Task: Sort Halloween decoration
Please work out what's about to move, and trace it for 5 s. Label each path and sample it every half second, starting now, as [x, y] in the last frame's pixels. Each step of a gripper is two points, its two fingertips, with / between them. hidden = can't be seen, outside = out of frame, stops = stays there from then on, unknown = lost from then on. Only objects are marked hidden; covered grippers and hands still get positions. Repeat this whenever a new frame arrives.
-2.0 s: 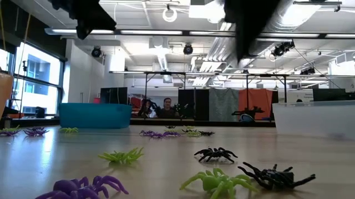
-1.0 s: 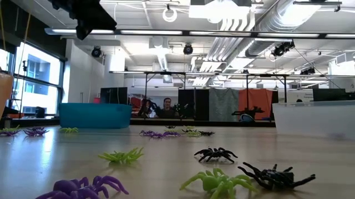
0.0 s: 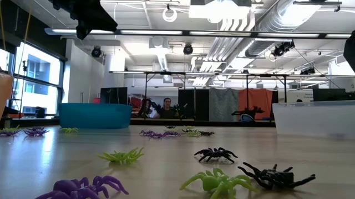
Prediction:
robot's left gripper: [117, 29]/[117, 27] [117, 29]/[117, 27] [117, 30]/[117, 27] [119, 26]/[119, 23] [119, 24]/[119, 21] [119, 23]/[119, 20] [119, 23]/[119, 20] [110, 32]/[110, 29] stops
robot's right gripper: outside outside outside [172, 34]/[172, 34] [38, 15]/[38, 15] outside outside [153, 90]/[164, 98] [213, 114]/[217, 114] [214, 162]/[216, 157] [212, 190]/[214, 185]

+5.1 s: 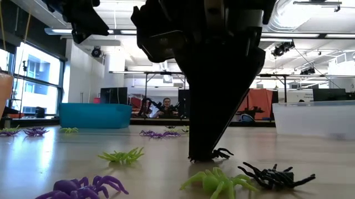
black toy spider: [211, 155] [221, 152] [206, 131] hidden hidden hidden hidden hidden hidden hidden hidden
robot's left gripper: [109, 34]/[108, 31] [109, 34]/[109, 31] [109, 34]/[109, 31] [109, 34]/[109, 31] [109, 33]/[110, 30] [110, 34]/[110, 31] [109, 35]/[109, 32] [109, 35]/[109, 32] [103, 41]/[103, 38] [103, 41]/[103, 38] [100, 38]/[100, 35]
robot's right gripper: [211, 188]/[213, 185] [216, 163]/[216, 163] [195, 131]/[195, 131] outside outside outside outside outside [29, 53]/[57, 73] [280, 102]/[272, 109] [270, 158]/[264, 149]

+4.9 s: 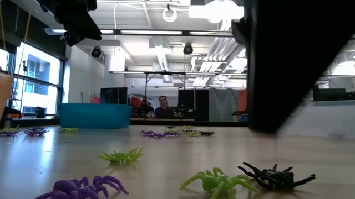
black toy spider: [276, 177] [276, 177] [269, 175] [282, 177] [294, 179] [264, 145] hidden hidden hidden hidden hidden
green toy spider: [219, 183] [219, 183] [218, 191] stops
robot's right gripper: [270, 139]/[264, 133] [255, 160]/[250, 151] [275, 196]/[267, 182] [288, 197]/outside outside [264, 146]/[264, 146] [136, 44]/[136, 44] outside outside outside outside/[7, 21]

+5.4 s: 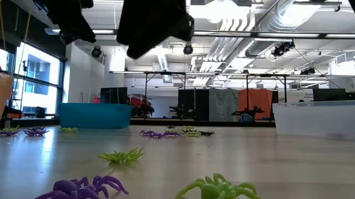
green toy spider: [121, 156] [121, 156] [121, 156] [121, 156] [121, 156] [119, 157] [127, 132] [142, 92] [151, 63] [154, 41] [147, 33]
robot's left gripper: [95, 41]/[95, 38] [94, 40]/[94, 37] [99, 39]/[99, 36] [99, 39]/[99, 36] [99, 39]/[99, 37] [99, 39]/[99, 36] [99, 39]/[99, 36] [99, 38]/[99, 36] [124, 16]/[123, 11] [141, 29]/[140, 21] [149, 35]/[148, 26]
robot's right gripper: [126, 45]/[134, 57] [104, 79]/[117, 93] [169, 84]/[174, 94] [119, 94]/[130, 107] [128, 135]/[139, 141] [123, 168]/[136, 172] [132, 173]/[132, 173] [145, 109]/[145, 109] [153, 37]/[153, 37] [156, 41]/[156, 41] [150, 32]/[150, 32]

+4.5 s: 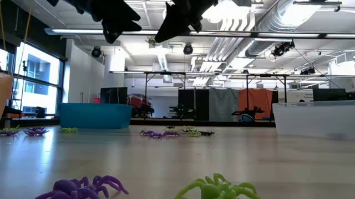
green toy spider: [154, 41] [147, 33] [144, 29] [145, 29] [129, 50] [113, 78] [103, 98] hidden hidden hidden hidden
robot's left gripper: [141, 29]/[140, 21] [149, 35]/[148, 26] [148, 31]/[148, 30] [148, 30]/[148, 30] [130, 54]/[130, 54] [104, 92]/[104, 91] [103, 95]/[104, 94] [126, 65]/[127, 60] [140, 37]/[139, 31] [148, 32]/[148, 26] [150, 30]/[150, 24]
robot's right gripper: [156, 41]/[156, 41] [150, 32]/[150, 32] [147, 26]/[147, 26] [148, 26]/[151, 28] [215, 36]/[218, 39] [254, 66]/[256, 66] [258, 85]/[259, 85] [210, 76]/[213, 78] [190, 113]/[193, 113] [189, 121]/[191, 121] [185, 124]/[188, 124]

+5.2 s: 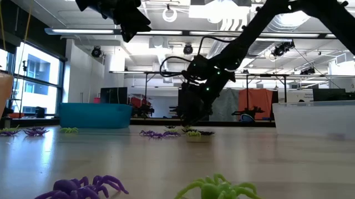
green toy spider: [190, 128] [189, 127] [184, 117] [168, 81] [175, 64] [182, 47] [188, 33] hidden hidden hidden hidden
robot's left gripper: [150, 30]/[150, 24] [150, 30]/[149, 25] [143, 36]/[142, 31] [125, 62]/[124, 58] [131, 61]/[130, 57] [149, 44]/[148, 40] [163, 30]/[163, 27] [164, 27]/[164, 23] stops
robot's right gripper: [181, 126]/[184, 127] [187, 130]/[188, 130] [184, 115]/[184, 116] [167, 81]/[167, 81] [198, 59]/[198, 59] [187, 47]/[187, 47] [186, 27]/[186, 27] [171, 18]/[172, 18] [160, 18]/[160, 18] [157, 19]/[158, 20] [157, 19]/[158, 20]

